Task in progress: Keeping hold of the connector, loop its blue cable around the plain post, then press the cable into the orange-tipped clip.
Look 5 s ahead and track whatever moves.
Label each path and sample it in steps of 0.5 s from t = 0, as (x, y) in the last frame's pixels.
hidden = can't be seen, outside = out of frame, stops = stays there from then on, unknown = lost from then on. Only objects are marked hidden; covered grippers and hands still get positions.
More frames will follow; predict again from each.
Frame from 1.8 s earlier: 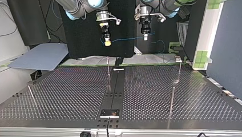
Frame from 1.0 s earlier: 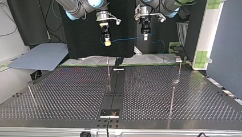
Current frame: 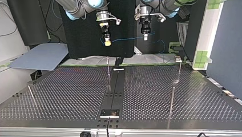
blue cable with connector: (129, 39) (129, 39) (129, 39) (129, 39) (129, 39) (129, 39) (130, 36) (130, 36) (130, 36) (130, 37) (132, 45)
robot's left gripper: (146, 40) (146, 40) (146, 40) (146, 40) (146, 40) (146, 39) (146, 38) (146, 38) (146, 38) (144, 41) (147, 50)
robot's right gripper: (108, 43) (108, 43) (108, 43) (108, 43) (108, 43) (108, 43) (110, 39) (110, 38) (110, 38) (109, 38) (110, 47)

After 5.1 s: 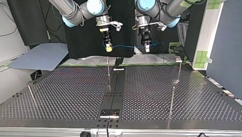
blue cable with connector: (132, 47) (134, 56) (133, 66) (139, 73) (149, 81) (151, 90) (149, 92) (147, 94) (146, 96) (144, 94) (144, 89)
robot's left gripper: (148, 52) (154, 61) (165, 69) (189, 78) (221, 95) (221, 118) (208, 113) (211, 110) (201, 108) (188, 105) (185, 99)
robot's right gripper: (110, 49) (107, 61) (98, 72) (91, 75) (93, 75) (93, 80) (94, 83) (94, 86) (97, 85) (101, 82) (106, 74)

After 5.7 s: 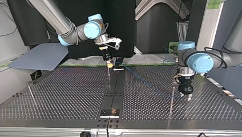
blue cable with connector: (145, 81) (143, 79) (144, 78) (143, 79) (142, 78) (139, 74) (139, 72) (140, 70) (140, 68) (142, 69) (142, 71)
robot's left gripper: (186, 98) (178, 96) stops
robot's right gripper: (111, 64) (111, 59) (114, 55) (113, 52) (107, 51) (105, 42) (102, 37) (100, 36) (96, 35) (96, 41) (93, 45)

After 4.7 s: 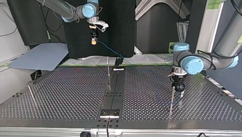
blue cable with connector: (142, 70) (143, 71) (143, 72) (143, 72) (143, 73) (144, 73) (145, 73) (145, 74) (146, 74) stops
robot's left gripper: (178, 95) (178, 94) (178, 94) (178, 94) (179, 93) (182, 92) (180, 89) (180, 88) (182, 85) (189, 84) (192, 89)
robot's right gripper: (95, 42) (91, 47) (92, 46) stops

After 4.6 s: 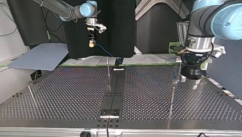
robot's left gripper: (190, 85) (189, 90) (172, 83) (171, 75) (176, 70) (187, 69) (190, 69) (190, 69) (182, 74) (157, 81) (142, 84)

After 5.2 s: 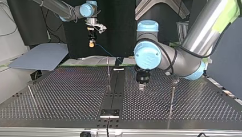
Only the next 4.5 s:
robot's left gripper: (143, 86) (147, 85) (153, 85) (157, 87) (160, 84) (156, 82) (150, 75) (142, 71) (136, 70) (134, 70)

